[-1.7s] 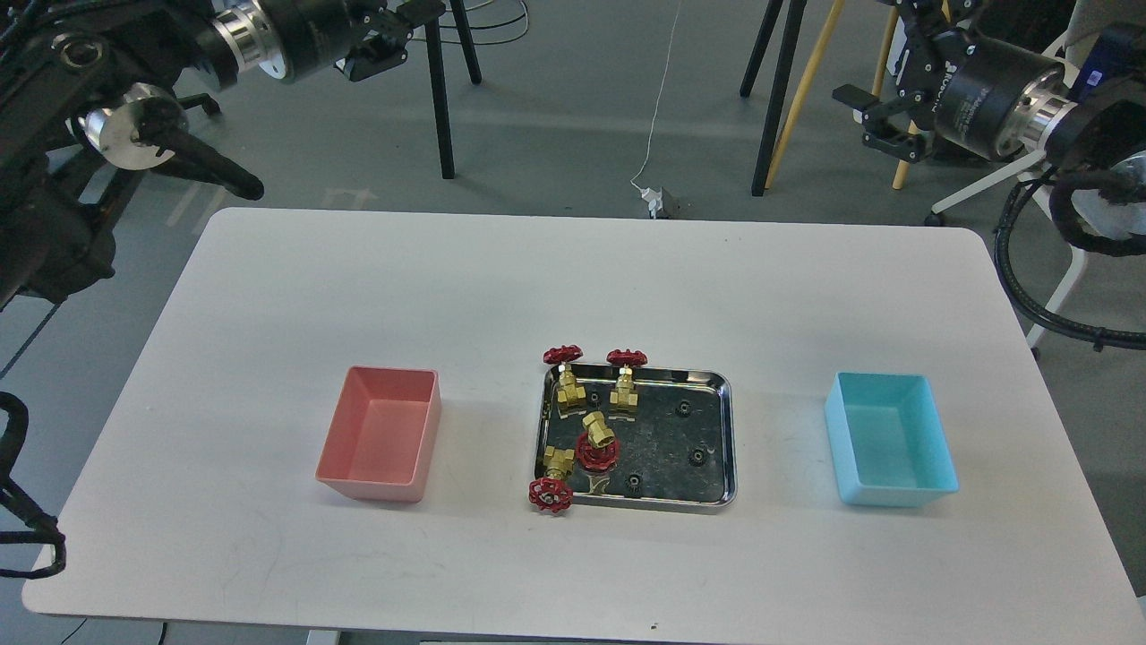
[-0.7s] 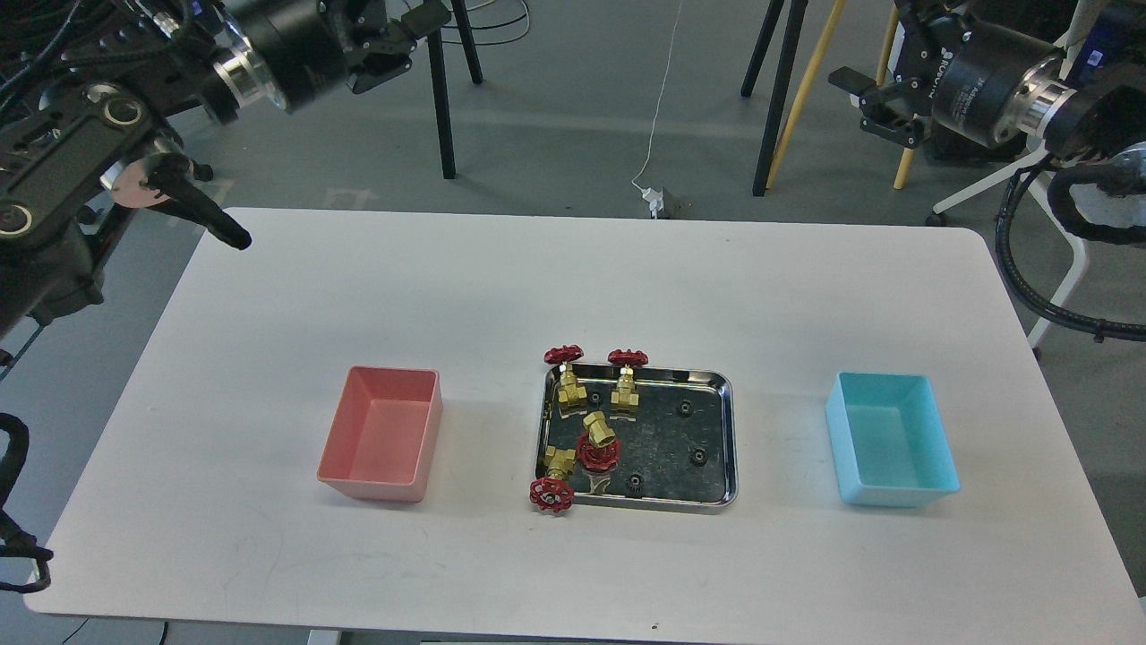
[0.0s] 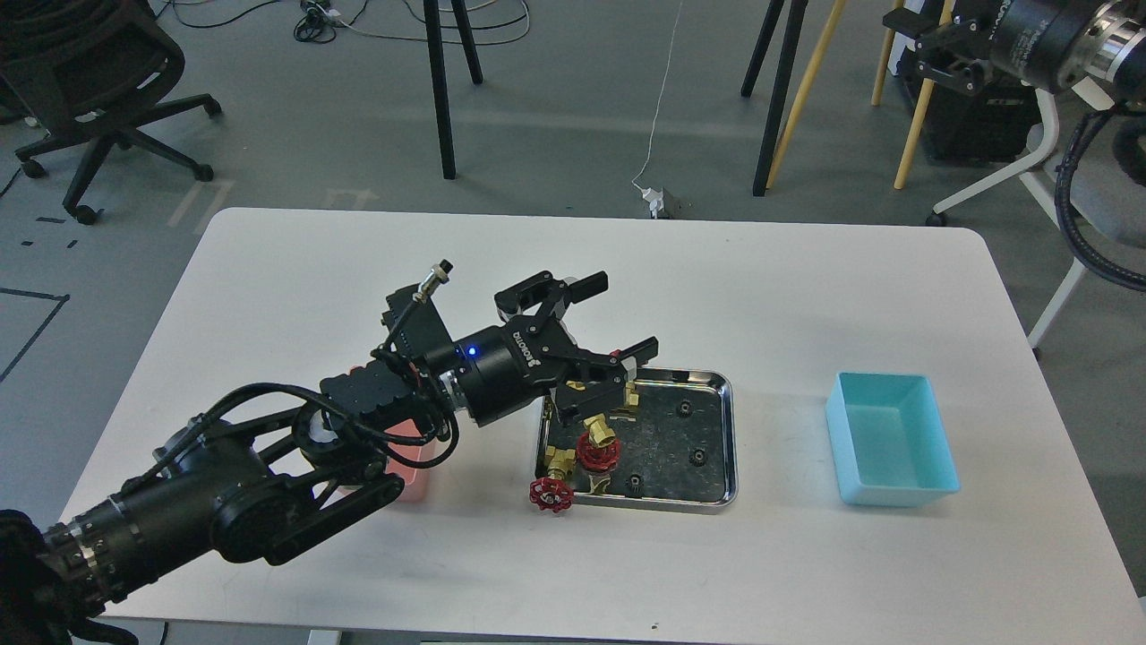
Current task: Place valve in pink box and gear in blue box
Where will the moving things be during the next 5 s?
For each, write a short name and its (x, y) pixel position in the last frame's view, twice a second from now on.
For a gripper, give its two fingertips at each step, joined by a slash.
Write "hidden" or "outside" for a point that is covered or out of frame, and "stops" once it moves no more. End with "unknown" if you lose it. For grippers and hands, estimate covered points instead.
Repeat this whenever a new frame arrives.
brass valve with red handwheel: (598, 444) (598, 444) (598, 444) (598, 437) (626, 405) (568, 351) (417, 361) (363, 402) (370, 412) (385, 418) (396, 423)
robot's left gripper: (647, 340)/(599, 283) (642, 391)/(595, 339) (624, 433)/(578, 385) (621, 432)/(590, 398) (612, 421)/(606, 415) (596, 298)/(589, 292) (398, 343)/(390, 337) (368, 384)/(353, 374) (391, 411)/(342, 380) (375, 267)/(315, 253) outside
robot's right gripper: outside/(886, 10) outside/(890, 0) outside/(888, 13) outside/(893, 16) outside/(897, 25) outside/(905, 31) outside/(886, 32) outside/(861, 33) outside/(860, 38) outside/(859, 43) (698, 200)/(748, 223)

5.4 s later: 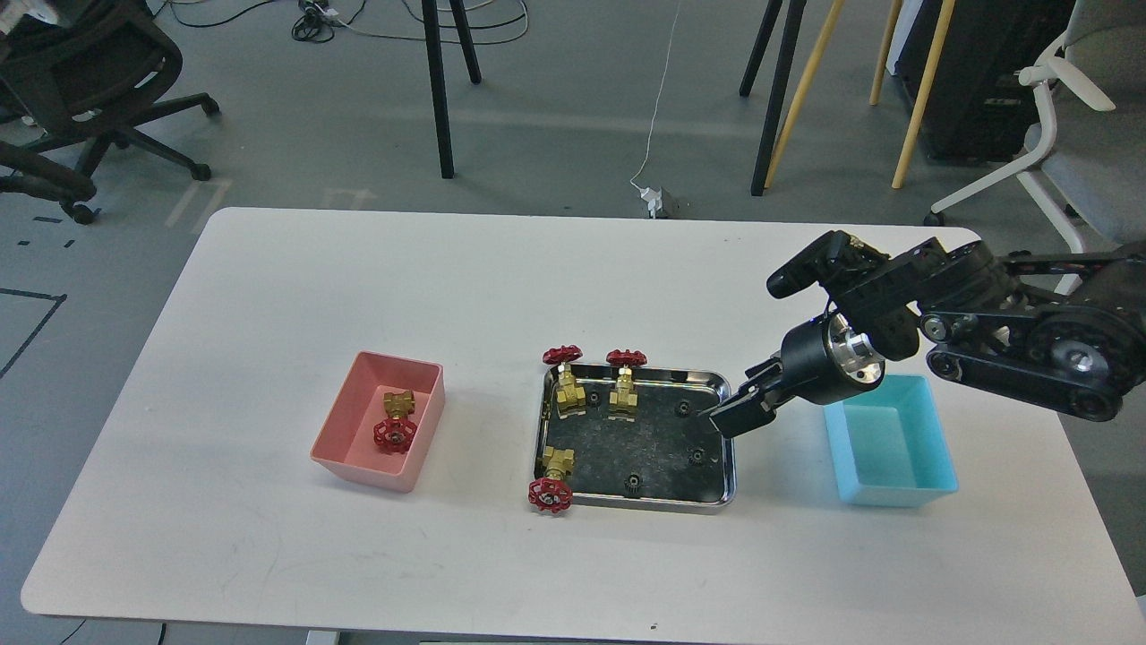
small black gear: (697, 455) hidden hidden hidden (666, 494) (664, 493) (701, 416) (867, 392) (906, 460) hidden hidden
brass valve with red handwheel: (553, 482) (553, 482) (553, 482) (551, 482) (535, 478) stops
small black gear: (634, 482) (634, 482) (634, 482) (631, 482) (614, 482) stops
robot's right gripper: (702, 415)/(747, 377) (675, 473)/(710, 421) (681, 484)/(709, 439) (682, 476)/(701, 443) (666, 474)/(679, 450) (667, 469)/(672, 459) (670, 371)/(676, 365) (859, 388)/(868, 382) (892, 427)/(941, 406) (814, 235)/(860, 245) outside

